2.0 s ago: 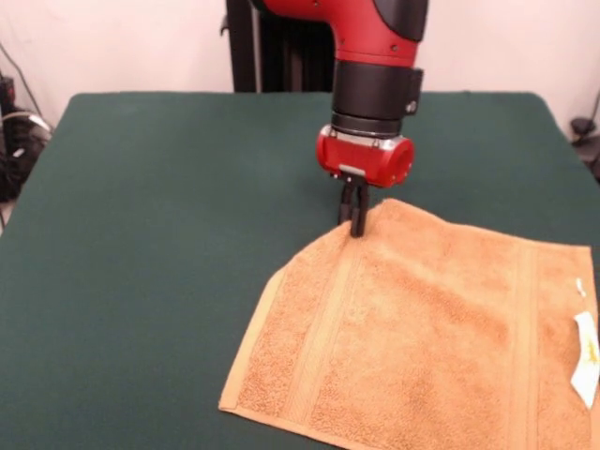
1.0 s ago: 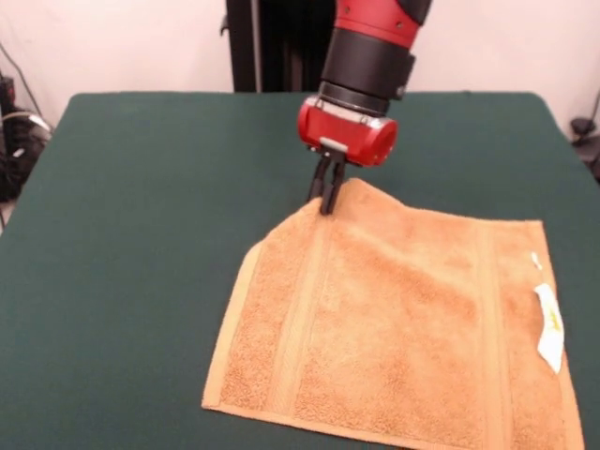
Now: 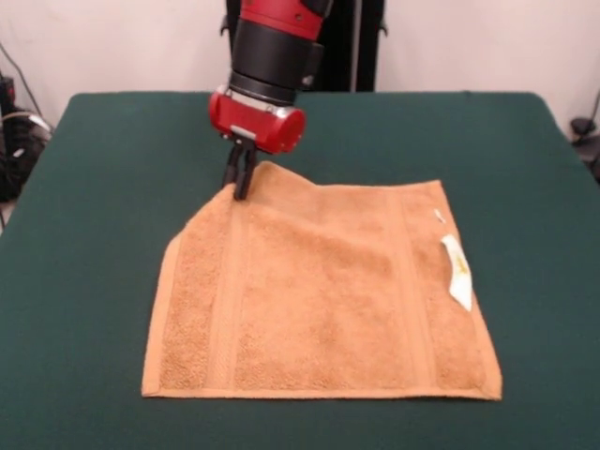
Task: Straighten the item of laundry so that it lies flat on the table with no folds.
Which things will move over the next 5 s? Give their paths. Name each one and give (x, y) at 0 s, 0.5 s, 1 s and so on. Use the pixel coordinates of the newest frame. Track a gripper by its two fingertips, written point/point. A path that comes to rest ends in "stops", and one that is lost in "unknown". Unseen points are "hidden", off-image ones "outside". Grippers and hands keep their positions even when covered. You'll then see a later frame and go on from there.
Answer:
orange towel: (317, 289) (278, 269) (263, 258) (254, 246) (238, 229) (235, 228) (236, 233) stops
red gripper with black fingers: (228, 191)/(239, 199) (196, 175)/(207, 183) (193, 161)/(205, 168) (193, 144)/(206, 152) (180, 130)/(193, 137) (175, 127)/(193, 136) (167, 127)/(201, 138) (170, 127)/(206, 139) (196, 146)/(233, 157) (224, 181)/(261, 193) (224, 181)/(260, 194)

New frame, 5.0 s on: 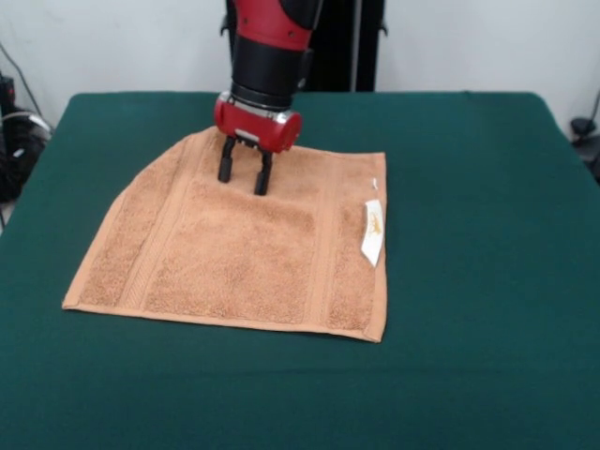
orange towel: (236, 235) (236, 235) (236, 236) (236, 236) (236, 236) (237, 238) (240, 247) (242, 253) stops
red gripper with black fingers: (224, 181)/(260, 194) (224, 182)/(260, 195) (224, 183)/(260, 196) (224, 183)/(260, 196) (225, 184)/(260, 196) (229, 187)/(263, 200) (248, 207)/(281, 222) (256, 218)/(289, 234) (255, 217)/(288, 233) (260, 219)/(272, 226) (259, 217)/(272, 224)

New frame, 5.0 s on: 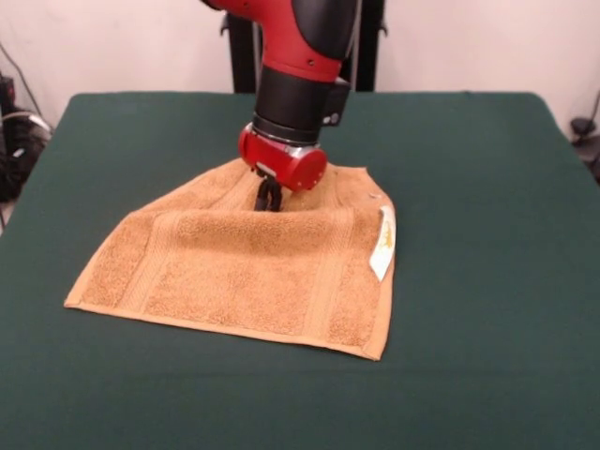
orange towel: (242, 252) (237, 251) (234, 248) (232, 246) stops
red gripper with black fingers: (259, 217)/(272, 224) (245, 210)/(263, 217) (232, 203)/(261, 214) (223, 196)/(255, 209) (208, 167)/(238, 179) (176, 127)/(205, 137) (149, 105)/(178, 115) (159, 111)/(190, 122) (154, 121)/(186, 133) (130, 152)/(162, 166) (135, 190)/(168, 205)

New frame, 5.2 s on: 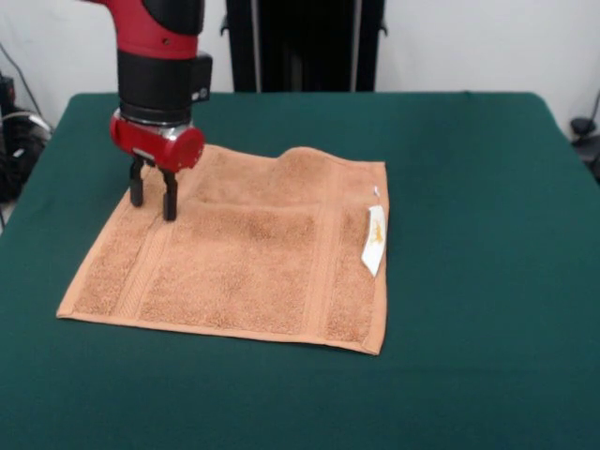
red gripper with black fingers: (137, 205)/(170, 220) (142, 212)/(174, 227) (141, 213)/(174, 231) (139, 215)/(173, 233) (138, 215)/(172, 233) (131, 219)/(167, 235) (121, 221)/(158, 236) (100, 199)/(139, 213) (95, 196)/(134, 211) (141, 214)/(182, 227) (200, 231)/(242, 243)

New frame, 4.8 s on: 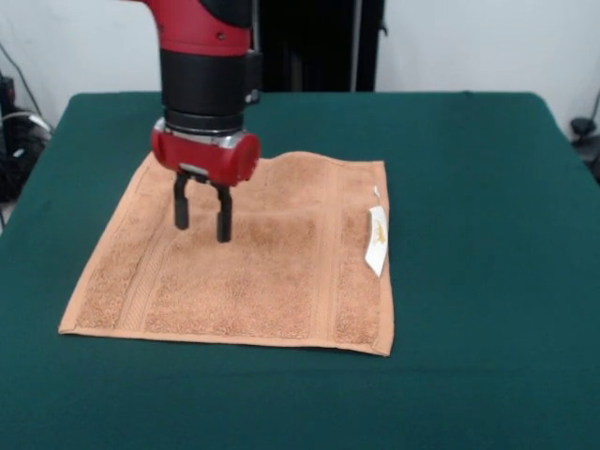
orange towel: (235, 249) (235, 249) (235, 249) (235, 249) (235, 249) (235, 249) (235, 249) (236, 249) (250, 240) (279, 223) (300, 208)
red gripper with black fingers: (182, 229)/(224, 241) (241, 233)/(283, 246) (281, 212)/(320, 224) (294, 193)/(330, 204) (292, 187)/(326, 199) (293, 187)/(327, 197) (294, 186)/(325, 199) (296, 185)/(325, 199) (312, 178)/(339, 192) (341, 167)/(368, 180) (360, 154)/(388, 166)

